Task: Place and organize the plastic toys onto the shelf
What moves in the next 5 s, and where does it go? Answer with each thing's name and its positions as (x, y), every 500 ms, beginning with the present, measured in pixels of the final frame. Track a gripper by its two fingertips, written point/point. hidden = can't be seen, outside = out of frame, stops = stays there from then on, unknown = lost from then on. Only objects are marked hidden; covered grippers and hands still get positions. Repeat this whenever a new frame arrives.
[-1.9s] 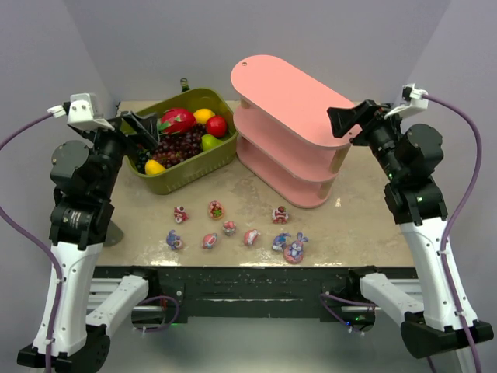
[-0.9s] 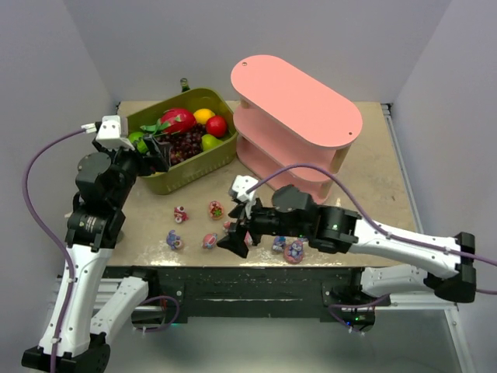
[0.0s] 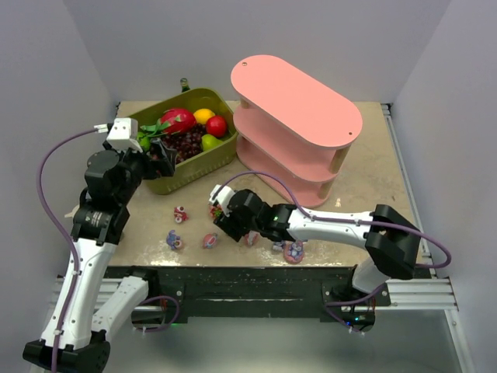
robot's left gripper: (145, 150)/(175, 150) (146, 151)/(176, 151) (147, 152)/(177, 152) (148, 153)/(178, 153) (151, 156)/(180, 157) (151, 156)/(180, 157) (152, 157)/(181, 158) (156, 160)/(183, 162) stops
robot's right gripper: (227, 229)/(237, 213) (229, 232)/(234, 220) (226, 235)/(231, 220) (228, 227)/(233, 216) (235, 199)/(245, 190) (258, 187)/(270, 181) (285, 143)/(301, 139) (298, 124)/(314, 120) (311, 131)/(327, 125) (317, 130)/(333, 125) (314, 130)/(335, 124)

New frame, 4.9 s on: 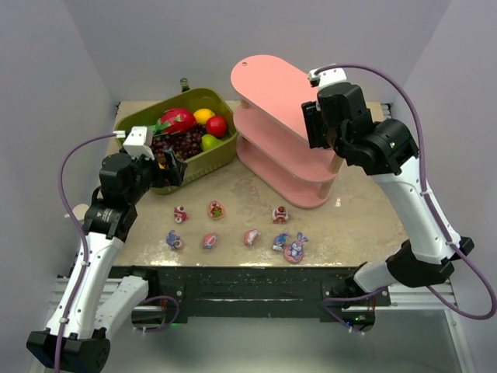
robot's left gripper: (158, 162)/(186, 163) (159, 162)/(186, 164) (158, 162)/(186, 163) (153, 162)/(181, 163) (149, 165)/(178, 163) (157, 172)/(184, 170) (155, 171)/(182, 169) stops
robot's right gripper: (315, 130)/(335, 124) (309, 130)/(337, 122) (314, 122)/(352, 111) (258, 164)/(276, 133) (238, 233)/(245, 211) (236, 229)/(244, 211) (216, 247)/(214, 225) (210, 253)/(203, 233) (213, 250)/(205, 231) (210, 245)/(206, 235) (210, 242)/(209, 230)

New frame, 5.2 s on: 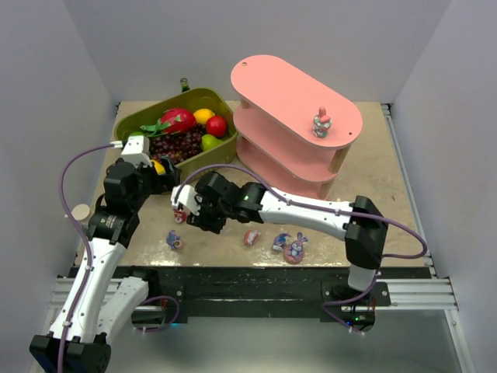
robot's right gripper: (204, 227)/(207, 215) (220, 168)/(230, 158) (257, 119)/(271, 111) (274, 110)/(288, 102) (285, 106)/(299, 98) (281, 107)/(294, 99) (280, 103)/(293, 95) (280, 102)/(294, 93) (278, 103)/(298, 90) (273, 104)/(297, 89) (257, 137)/(279, 114)

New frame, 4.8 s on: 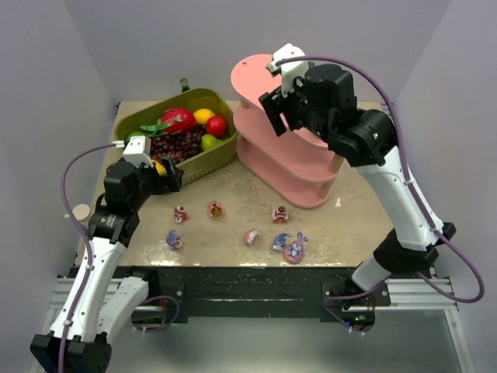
robot's right gripper: (271, 113)/(296, 94) (229, 221)/(236, 195) (244, 243)/(245, 225) (246, 235)/(245, 218) (252, 247)/(250, 231) (249, 245)/(248, 230) (244, 235)/(246, 223) (231, 224)/(239, 215) (227, 227)/(237, 210) (235, 229)/(238, 212) (239, 232)/(240, 217)

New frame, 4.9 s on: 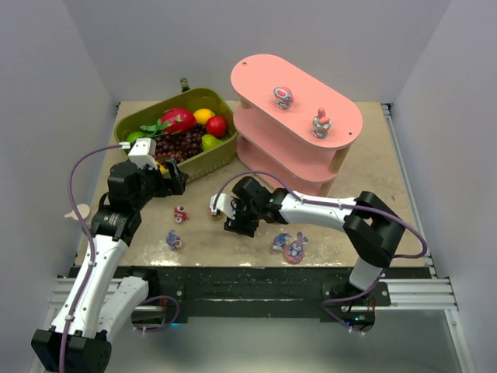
pink and white frilled figurine: hidden hidden (236, 221) (234, 201) hidden hidden (234, 159) (236, 163) stops
robot's left gripper: (161, 175)/(187, 175) (161, 175)/(187, 175) (161, 175)/(187, 175) (161, 175)/(187, 175) (161, 175)/(187, 175) (174, 169)/(197, 175) (219, 169)/(238, 188) (221, 163)/(245, 184) (225, 157)/(249, 178) (228, 156)/(250, 175) (233, 155)/(255, 174)
robot's right gripper: (239, 232)/(240, 218) (235, 227)/(237, 214) (233, 216)/(233, 215) (239, 204)/(240, 201) (232, 148)/(234, 145) (232, 141)/(234, 139) (240, 153)/(243, 150) (241, 160)/(243, 157) stops

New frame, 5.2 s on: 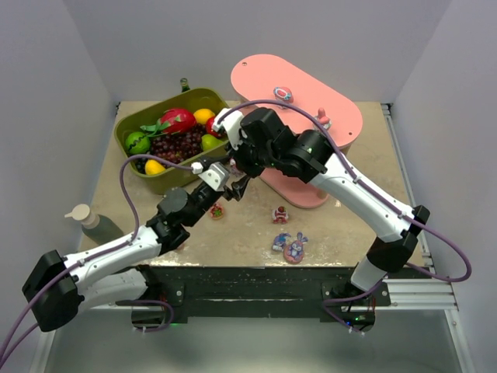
pink and white frilled figurine: (236, 166) (237, 166) (237, 166) (237, 167) (235, 155) (232, 123) (234, 95) (237, 81) (244, 81) (246, 80) (248, 77)
robot's left gripper: (235, 155)/(254, 171) (237, 154)/(258, 173) (238, 154)/(256, 168) (237, 153)/(255, 167) (238, 152)/(256, 166) (233, 112)/(252, 124) (233, 87)/(250, 98) (239, 71)/(254, 85) (247, 71)/(260, 84) (249, 70)/(262, 83) (250, 66)/(263, 78)
robot's right gripper: (241, 164)/(243, 161) (241, 164)/(243, 161) (242, 165)/(244, 162) (238, 165)/(245, 156) (246, 148)/(259, 136) (264, 141)/(281, 131) (279, 147)/(296, 138) (296, 148)/(314, 137) (298, 149)/(315, 137) stops

